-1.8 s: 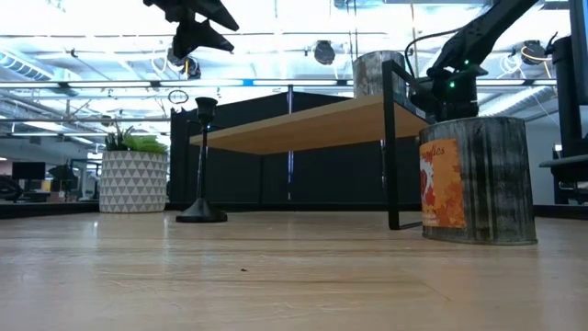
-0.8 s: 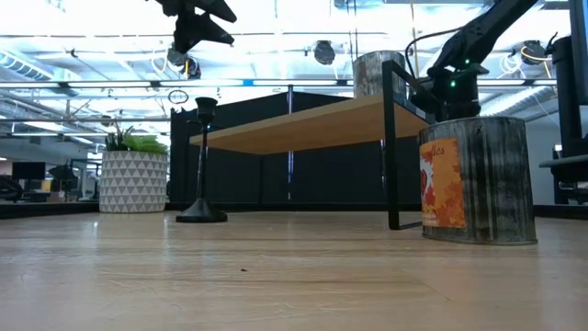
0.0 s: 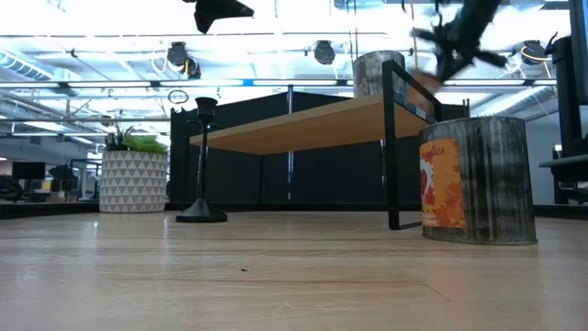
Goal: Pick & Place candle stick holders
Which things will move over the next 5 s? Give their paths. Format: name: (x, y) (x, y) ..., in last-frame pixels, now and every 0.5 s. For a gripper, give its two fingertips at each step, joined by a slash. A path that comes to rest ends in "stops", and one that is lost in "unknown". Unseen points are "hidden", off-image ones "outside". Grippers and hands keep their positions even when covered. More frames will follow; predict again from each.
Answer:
metal candle tin with orange label: (420, 91) (354, 38) (319, 32) (298, 22) (292, 22) (289, 27) (282, 31) (281, 34) (306, 33) (323, 42) (331, 54)
robot's left gripper: (256, 14)/outside (273, 20)/(275, 4) (275, 17)/outside (282, 35)/(291, 10) (299, 44)/(308, 18) (304, 48)/(313, 25) (297, 57)/(307, 36) (296, 61)/(308, 40) (328, 56)/(345, 31) (334, 76)/(360, 50) (344, 81)/(373, 53)
robot's right gripper: (433, 89)/(433, 89) (370, 39)/(370, 39) (333, 35)/(333, 35) (318, 28)/(318, 28) (310, 24)/(310, 24) (314, 37)/(314, 37) (312, 30)/(313, 31) (325, 22)/(328, 27) (388, 27)/(391, 29) (416, 36)/(419, 38) (430, 46)/(433, 48)

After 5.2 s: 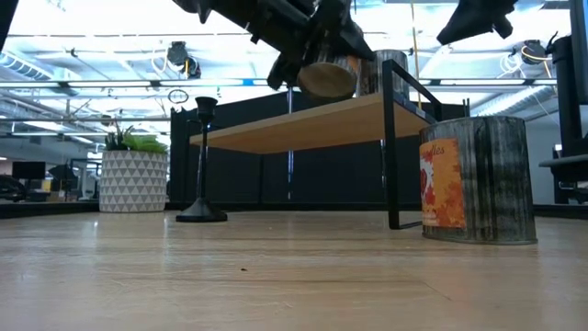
metal candle tin with orange label: (333, 58) (344, 71) (347, 69) (349, 69) stops
robot's left gripper: (342, 85)/(371, 60) (342, 100)/(376, 74) (347, 98)/(380, 69) (350, 97)/(383, 65) (353, 97)/(384, 64) (356, 91)/(387, 57) (364, 65)/(394, 32) (313, 17)/outside outside outside outside
robot's right gripper: (437, 40)/(439, 43) (438, 38)/(441, 41) (436, 41)/(438, 44) (436, 41)/(438, 44) (436, 41)/(438, 44) (436, 41)/(438, 44) (435, 42)/(437, 44) (436, 42)/(438, 44) (435, 2)/(434, 9) outside outside

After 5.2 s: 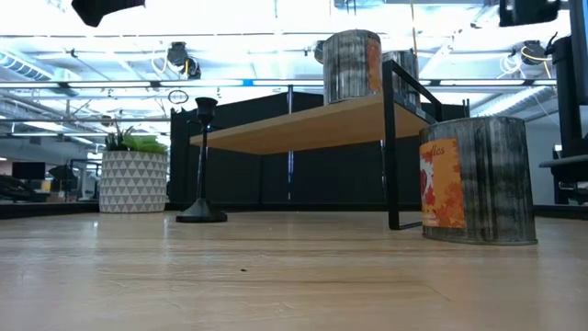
metal candle tin with orange label: (477, 180) (477, 180) (477, 180) (482, 180) (495, 178) (508, 167) (530, 127) (544, 103) hidden (356, 0) (344, 50)
robot's left gripper: outside (136, 13)/outside (136, 13)/outside (136, 14)/outside (136, 14)/outside (141, 1)/outside outside outside outside outside outside
robot's right gripper: (524, 19)/(524, 19) (538, 34)/(540, 44) (537, 94)/(552, 116) (504, 124)/(525, 153) (504, 159)/(523, 179) (514, 168)/(516, 170) (527, 157)/(527, 157) (522, 15)/(522, 15) outside outside (353, 43)/(353, 43)

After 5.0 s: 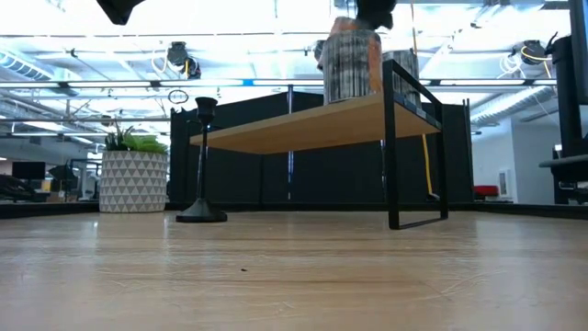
metal candle tin with orange label: (344, 50) (338, 71) (336, 77) (338, 82) (343, 86) stops
robot's right gripper: (353, 43)/(353, 43) (338, 69)/(338, 69) (335, 81)/(335, 81) (334, 85)/(334, 85) (339, 84)/(338, 84) (335, 82)/(334, 84) (338, 34)/(338, 38) outside outside outside outside

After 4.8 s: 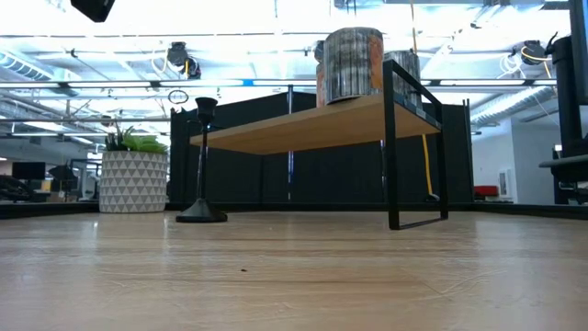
black candlestick holder: hidden hidden hidden hidden hidden hidden hidden hidden (263, 0) (292, 0) (295, 15)

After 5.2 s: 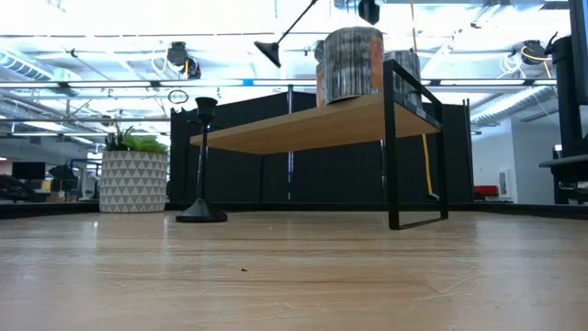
black candlestick holder: (290, 26) (294, 45) (291, 39) (291, 39) (292, 39) (293, 46) (293, 51) (292, 50) (291, 48) stops
robot's left gripper: outside outside outside (308, 30)/outside (317, 46)/(325, 17) (312, 51)/(326, 25) (314, 46)/(329, 22) (318, 41)/(329, 22) (325, 30)/(329, 22) stops
robot's right gripper: outside (327, 9)/(327, 9) (326, 2)/(326, 2) (326, 2)/(326, 2) (326, 2)/(326, 2) (327, 4)/(327, 4) (326, 14)/(326, 14) (325, 9)/(325, 9) (325, 9)/(325, 9) (324, 5)/(324, 9) outside/(321, 9)

